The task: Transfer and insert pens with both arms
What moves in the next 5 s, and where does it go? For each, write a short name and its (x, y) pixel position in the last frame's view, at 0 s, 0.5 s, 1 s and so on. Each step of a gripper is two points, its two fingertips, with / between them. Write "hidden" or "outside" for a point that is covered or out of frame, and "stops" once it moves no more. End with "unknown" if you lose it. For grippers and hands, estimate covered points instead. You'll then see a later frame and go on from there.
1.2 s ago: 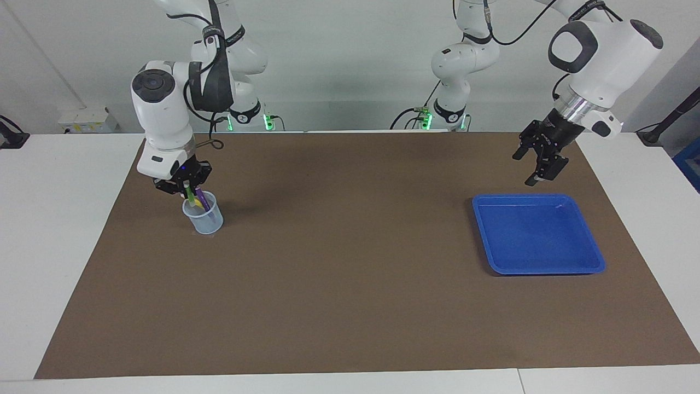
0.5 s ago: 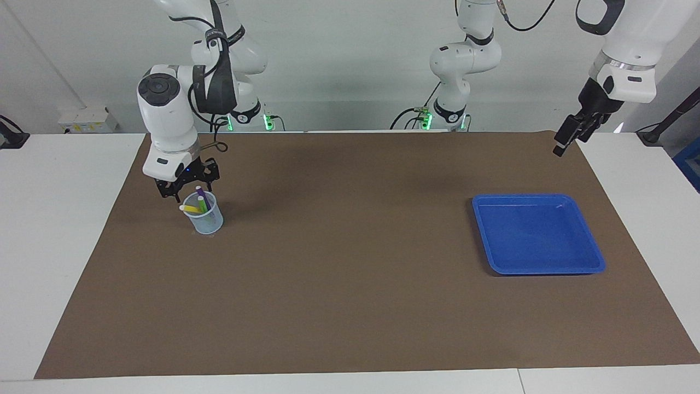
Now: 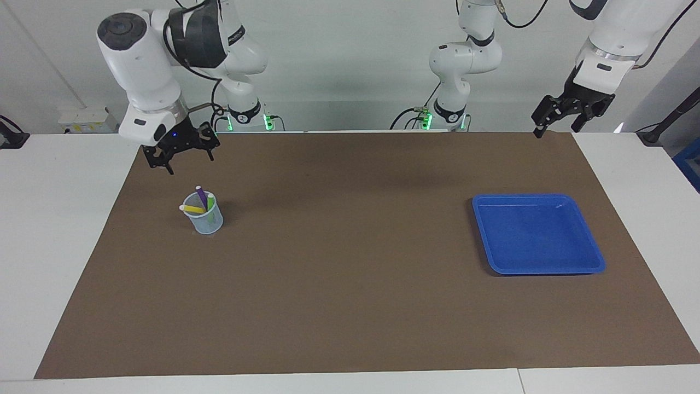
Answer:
robot's left gripper: (540, 133)/(575, 128) (527, 138)/(562, 134) (529, 140)/(564, 135) stops
robot's right gripper: (171, 166)/(209, 153) (173, 137)/(213, 126) (183, 151)/(223, 141) (184, 151)/(223, 142) (164, 147)/(204, 141) (152, 148)/(192, 143) (145, 143)/(186, 139) (145, 139)/(186, 134) (153, 139)/(193, 139) (153, 140)/(193, 139) (148, 131)/(189, 129)

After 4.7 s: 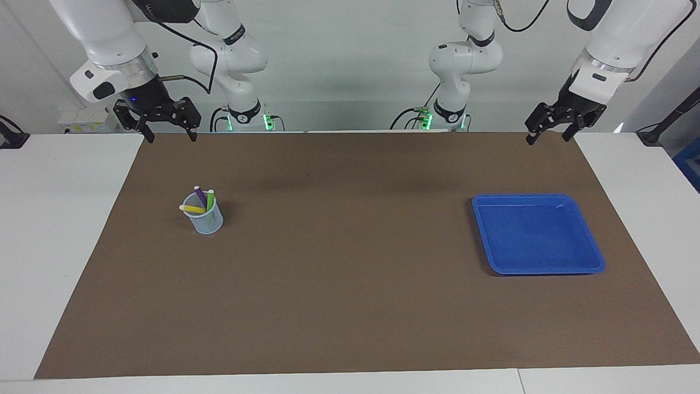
robot's right gripper: (153, 140)/(192, 139) (145, 123)/(186, 121) (152, 144)/(191, 143) (140, 144)/(178, 144) (150, 146)/(189, 144) (139, 123)/(179, 121) (143, 114)/(186, 106) (149, 154)/(192, 148) (150, 159)/(192, 154) (142, 159)/(184, 155) (143, 158)/(186, 154)

